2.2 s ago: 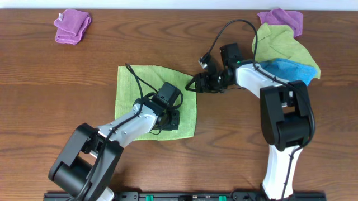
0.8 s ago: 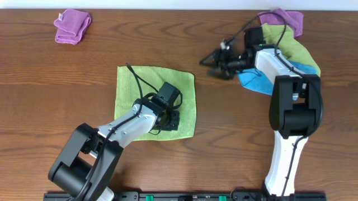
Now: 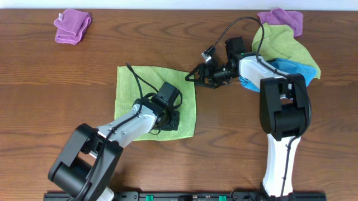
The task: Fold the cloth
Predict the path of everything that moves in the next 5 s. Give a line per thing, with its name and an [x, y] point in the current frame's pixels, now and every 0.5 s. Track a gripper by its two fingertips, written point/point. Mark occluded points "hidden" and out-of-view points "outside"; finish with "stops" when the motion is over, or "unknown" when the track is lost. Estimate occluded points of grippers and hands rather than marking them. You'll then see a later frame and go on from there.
robot's left gripper: [171, 124]/[171, 124] [171, 124]/[172, 124] [171, 124]/[171, 124] [171, 125]/[171, 125] [171, 124]/[171, 124] [170, 87]/[170, 87] [136, 67]/[136, 67] [107, 79]/[108, 79] [102, 127]/[106, 126] [116, 128]/[122, 125] [107, 141]/[115, 134]
robot's right gripper: [186, 79]/[195, 83] [172, 73]/[180, 77] [172, 60]/[176, 66] [188, 50]/[190, 56] [204, 34]/[205, 38] [220, 28]/[224, 33] [230, 16]/[240, 21] [217, 43]/[237, 40] [207, 112]/[227, 106] [199, 135]/[213, 132] [194, 128]/[207, 126]

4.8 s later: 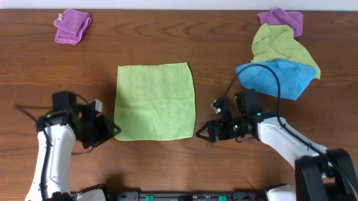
light green cloth: [155, 102] [155, 102] [155, 102] [155, 102] [155, 102] [155, 102] [155, 101] [155, 91] [155, 81] [155, 78] [155, 77]
robot's left gripper: [112, 135]/[120, 130] [107, 140]/[115, 133] [111, 140]/[118, 133] [109, 133]/[116, 126] [113, 130]/[118, 125] [120, 131]/[123, 127] [122, 131]/[122, 131] [118, 101]/[119, 101] [117, 79]/[118, 79] [118, 65]/[118, 65] [122, 80]/[122, 80]
robot's right gripper: [197, 135]/[209, 133] [192, 126]/[204, 125] [187, 128]/[197, 129] [184, 132]/[194, 133] [184, 132]/[194, 133] [186, 132]/[193, 133] [190, 131]/[190, 131] [184, 106]/[184, 106] [187, 81]/[187, 81] [188, 65]/[188, 65] [190, 79]/[190, 79]

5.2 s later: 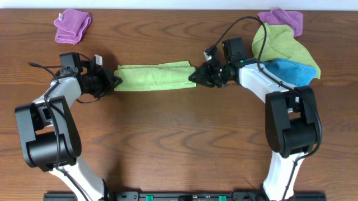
light green cloth: [155, 77] [155, 77] [155, 77] [155, 77] [155, 77] [155, 77] [155, 77] [155, 74] [157, 71] [162, 70] [169, 71]
robot's left gripper: [120, 81]/[121, 80] [111, 76]/[118, 71] [121, 72]/[121, 72] [122, 82]/[122, 82] [123, 82]/[123, 81] [123, 82]/[123, 81] [123, 82]/[123, 81] [123, 81]/[124, 81] [128, 81]/[128, 81] [144, 81]/[145, 81] [155, 79]/[155, 79]
robot's right gripper: [189, 78]/[193, 80] [187, 67]/[198, 72] [187, 73]/[187, 73] [191, 72]/[194, 72] [195, 69]/[213, 72] [190, 71]/[202, 79] [181, 74]/[190, 80] [183, 75]/[183, 75] [184, 62]/[184, 62] [173, 65]/[173, 65] [169, 69]/[169, 69]

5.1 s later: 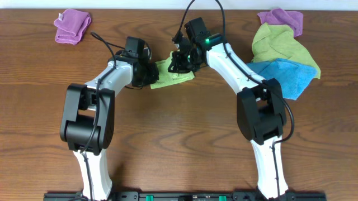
robot's left gripper: [156, 78]/[157, 78] [157, 76]/[158, 76] [133, 57]/[133, 57] [130, 58]/[131, 58] [124, 60]/[127, 59] [132, 81]/[151, 75] [139, 76]/[158, 69] [140, 81]/[158, 73] [143, 79]/[161, 70] [143, 83]/[161, 75] [135, 83]/[150, 73]
robot's right gripper: [169, 70]/[169, 70] [169, 71]/[169, 71] [166, 68]/[166, 68] [160, 70]/[162, 70] [146, 70]/[157, 69] [185, 67]/[185, 67] [192, 60]/[192, 60] [192, 62]/[192, 62] [189, 68]/[189, 68] [183, 70]/[183, 70] [184, 71]/[184, 71]

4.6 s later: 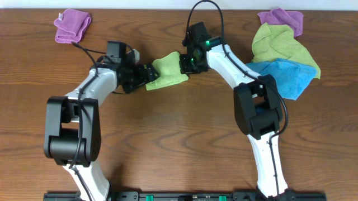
light green cloth: [166, 71] [166, 71] [165, 71] [164, 73] [154, 66] [111, 25] [73, 4] [52, 7] [63, 13] [70, 20] [69, 23]
robot's left gripper: [140, 84]/[158, 75] [136, 84]/[150, 74] [142, 82]/[154, 71] [148, 82]/[157, 72] [153, 82]/[153, 82] [116, 29]/[116, 29] [61, 6]/[61, 5] [44, 5]/[44, 5] [58, 11]/[58, 10] [69, 32]/[66, 12] [63, 42]/[58, 22]
robot's right gripper: [184, 70]/[184, 70] [183, 71]/[183, 71] [181, 71]/[181, 71] [177, 73]/[177, 73] [178, 75]/[178, 75] [198, 69]/[198, 69] [198, 72]/[198, 72] [196, 78]/[196, 78] [191, 81]/[191, 81] stops

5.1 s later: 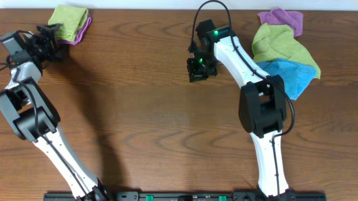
robot's left gripper: [65, 45]/[59, 25] [42, 49]/[46, 27] [26, 60]/[54, 43] [71, 111]/[103, 106] [95, 110]/[121, 109] [96, 111]/[121, 109] [92, 118]/[120, 122] [99, 124]/[127, 131] [102, 123]/[129, 131] stops
robot's right gripper: [191, 81]/[191, 81] [190, 69]/[190, 69] [209, 50]/[239, 41] [239, 92]/[272, 83] [238, 125]/[269, 120] [238, 127]/[269, 122] [238, 127]/[268, 122] [238, 127]/[268, 122] [238, 127]/[268, 122] [238, 127]/[268, 122] [244, 132]/[276, 126]

